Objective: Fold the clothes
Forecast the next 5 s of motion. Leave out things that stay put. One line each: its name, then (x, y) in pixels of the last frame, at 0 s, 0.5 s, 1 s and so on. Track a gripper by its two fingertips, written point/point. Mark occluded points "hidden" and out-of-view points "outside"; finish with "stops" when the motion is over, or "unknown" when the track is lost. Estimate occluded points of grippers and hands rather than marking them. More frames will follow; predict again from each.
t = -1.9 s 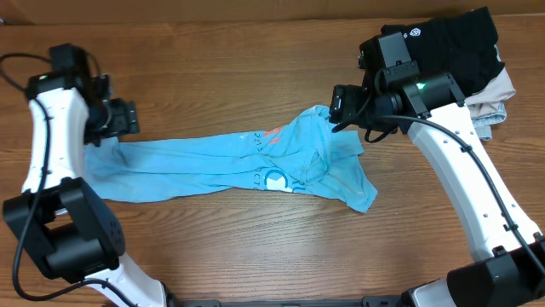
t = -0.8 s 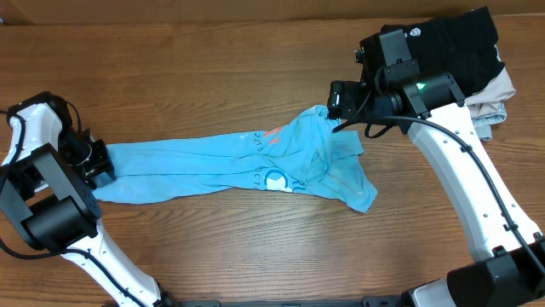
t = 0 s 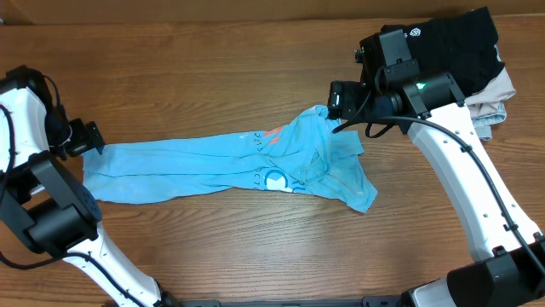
light blue printed T-shirt: (244, 165) (242, 164) (238, 163) (233, 162) (240, 162) (260, 162) (266, 162) stops
robot's left gripper: (61, 171)/(100, 152) (84, 187)/(118, 169) (102, 168)/(108, 165) (97, 166)/(97, 165) (126, 136)/(126, 136) (190, 137)/(190, 137) (206, 143)/(206, 143) (205, 141)/(243, 146) (212, 150)/(215, 150) (212, 154)/(217, 154) (215, 159)/(220, 159)
robot's right gripper: (329, 106)/(368, 109) (330, 108)/(369, 112) (329, 106)/(368, 109) (324, 126)/(360, 130) (329, 120)/(364, 126) (328, 117)/(363, 124) (330, 119)/(365, 126) (329, 117)/(365, 124) stops

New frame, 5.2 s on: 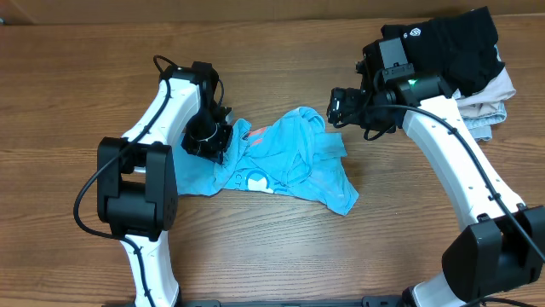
light blue printed T-shirt: (268, 161) (268, 161) (268, 161) (268, 161) (268, 161) (268, 161) (268, 161) (266, 159) (275, 155) (280, 152) (253, 157)
robot's left gripper: (219, 159)/(219, 159) (234, 163)/(235, 163) (240, 164)/(272, 176) (259, 126)/(294, 140) (260, 84)/(296, 103) (252, 82)/(289, 102) (252, 81)/(288, 102) (237, 76)/(275, 97) (188, 78)/(230, 89) (156, 77)/(199, 82) (114, 74)/(159, 72)
robot's right gripper: (329, 114)/(366, 120) (328, 110)/(365, 117) (336, 108)/(373, 117) (329, 133)/(365, 144) (319, 151)/(351, 155) (315, 155)/(346, 156) (302, 169)/(330, 169) (313, 164)/(317, 165) (341, 146)/(342, 147) (344, 132)/(345, 133) (235, 153)/(239, 152)

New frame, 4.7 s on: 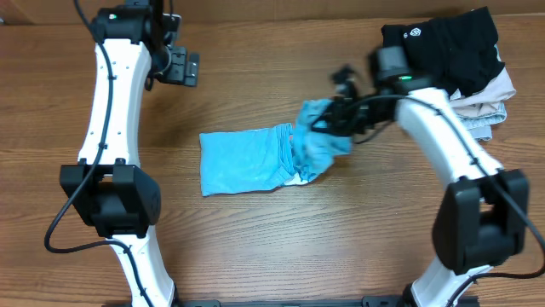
light blue printed T-shirt: (274, 152) (238, 161) (238, 164) (238, 165) (238, 165) (238, 165) (238, 165) (225, 160) (213, 155) (204, 151) (258, 121)
robot's left gripper: (143, 74)/(187, 77) (110, 80)/(153, 75) (125, 95)/(164, 90) (183, 108)/(216, 110) (186, 133)/(214, 137) (199, 137)/(210, 139) (201, 143)/(201, 143) (147, 110)/(171, 113) (135, 109)/(171, 111) (134, 107)/(173, 107) (133, 106)/(173, 106)
robot's right gripper: (304, 130)/(304, 130) (200, 163)/(209, 157) (209, 164)/(242, 152) (269, 110)/(303, 109) (295, 104)/(329, 109) (296, 106)/(330, 110) (296, 106)/(330, 110) (291, 108)/(324, 112) (240, 138)/(274, 138) (241, 155)/(242, 155) (301, 113)/(309, 116)

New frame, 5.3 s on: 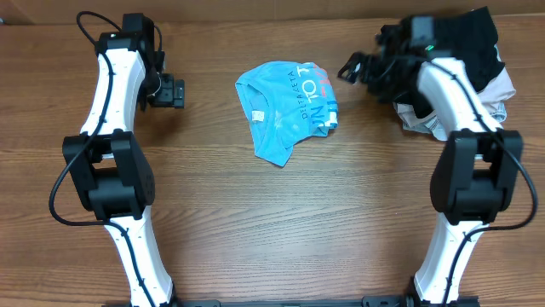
light blue printed T-shirt: (287, 106) (287, 106) (287, 106) (287, 106) (287, 100) (293, 102) (319, 73) (370, 41) (448, 28) (470, 51) (464, 49)
robot's right gripper: (338, 77)/(367, 89) (272, 92)/(310, 87) (249, 117)/(284, 104) (246, 124)/(281, 115) (267, 108)/(280, 106) (279, 108)/(280, 108) (313, 43)/(314, 43) (370, 7)/(372, 8) (504, 2)/(505, 3) (490, 26)/(491, 27) (486, 16)/(487, 17)

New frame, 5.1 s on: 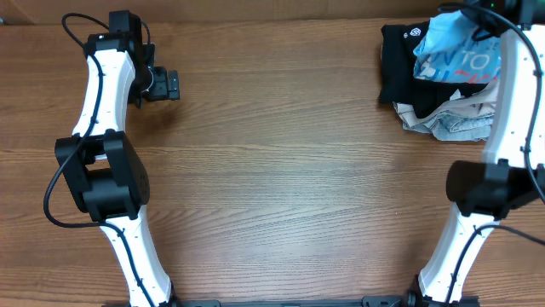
light blue printed T-shirt: (462, 49) (439, 48) (441, 47) (449, 50) stops
robot's right gripper: (478, 7)/(485, 11) outside/(475, 20) (451, 4)/(461, 8) (435, 42)/(471, 58) (441, 51)/(473, 68) (453, 14)/(490, 35) outside/(472, 4) (355, 18)/(386, 14) (379, 22)/(433, 9) (420, 92)/(484, 89) (436, 117)/(496, 121)

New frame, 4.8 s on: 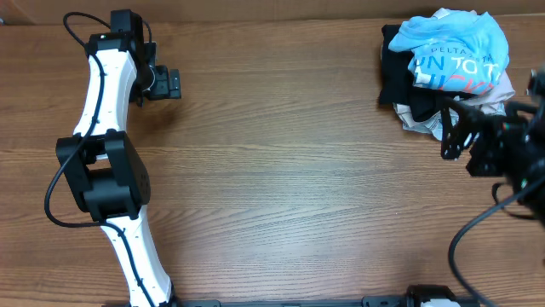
robot's left gripper: (137, 97)/(175, 93) (137, 97)/(175, 93) (137, 97)/(175, 93) (137, 97)/(175, 93) (137, 97)/(175, 93) (137, 97)/(175, 93) (137, 97)/(175, 93) (122, 82)/(165, 76) (91, 131)/(145, 123) (116, 170)/(164, 163) (126, 179)/(173, 173)
robot's right gripper: (440, 104)/(504, 107) (412, 126)/(464, 123) (378, 167)/(422, 156) (377, 174)/(420, 165) (379, 178)/(421, 170) stops

